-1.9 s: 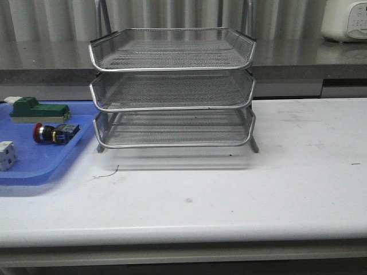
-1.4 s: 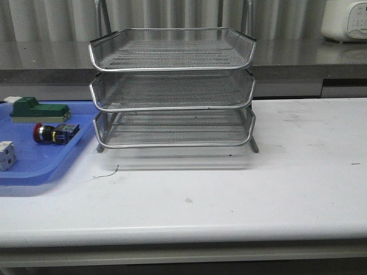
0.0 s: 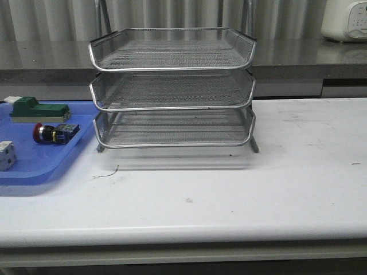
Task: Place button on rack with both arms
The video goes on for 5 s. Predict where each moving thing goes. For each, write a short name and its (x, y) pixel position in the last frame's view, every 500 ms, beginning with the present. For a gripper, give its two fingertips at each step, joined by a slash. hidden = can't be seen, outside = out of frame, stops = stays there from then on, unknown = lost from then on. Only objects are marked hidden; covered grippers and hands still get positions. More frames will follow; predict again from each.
silver mesh rack tray: (173, 90) (173, 90) (173, 90) (173, 90) (173, 90) (173, 90) (172, 92) (171, 96) (171, 100) (170, 102) (169, 103)
robot's right gripper: outside outside outside (267, 80)/(302, 103) (243, 94)/(262, 113) (235, 84)/(248, 99) (236, 92)/(242, 99) (240, 101)/(245, 108) (244, 115)/(249, 122) (245, 122)/(251, 130) (259, 142)/(264, 150)

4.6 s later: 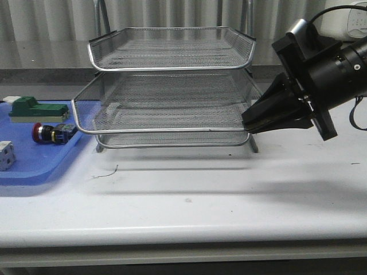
robot's left gripper: outside outside outside outside outside outside outside outside outside/(12, 66) (41, 100)/(53, 115) (54, 119)/(65, 136)
robot's right gripper: (246, 124)/(251, 132) (259, 141)/(265, 148) (277, 92)/(281, 97) outside outside outside stops

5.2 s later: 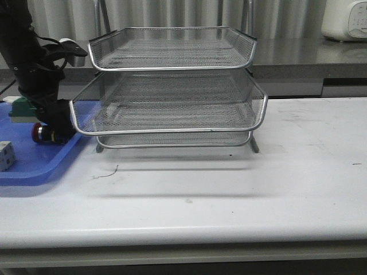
red push button switch: (56, 133) (56, 133) (53, 133) (38, 106) (12, 42) (51, 10) (124, 7) (161, 59) (167, 82) (168, 87) (168, 85)
robot's left gripper: (55, 116)/(66, 133) (56, 129)/(66, 147) (58, 134)/(63, 142) (48, 120)/(55, 126) (12, 42)/(20, 47) (39, 4)/(47, 6) (137, 4)/(145, 6) (169, 63)/(176, 68) (171, 91)/(179, 99) (175, 86)/(183, 94) (173, 84)/(182, 93)

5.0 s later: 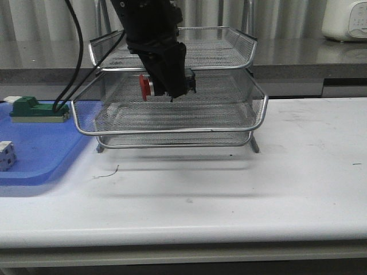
red push button switch: (168, 85) (159, 109) stops
robot's left gripper: (173, 84)/(182, 93) (170, 85)/(181, 97) (172, 63)/(183, 72) (155, 25)/(155, 25) (16, 16)/(16, 16) outside outside stops

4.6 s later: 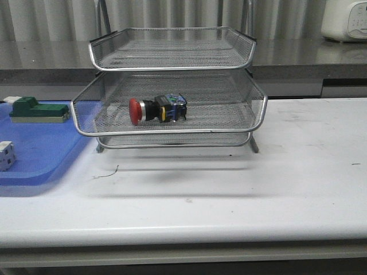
red push button switch: (159, 109) (159, 109) (159, 109) hidden hidden hidden (163, 93) stops
silver mesh rack tray: (169, 103) (169, 103) (169, 103) (169, 102) (170, 98) (171, 94) stops
robot's right gripper: outside (363, 25)/(364, 25) (182, 109)/(182, 109) (144, 156)/(144, 156) (154, 153)/(154, 153) (160, 138)/(160, 138) (168, 135)/(168, 135) (211, 96)/(211, 96) outside outside outside

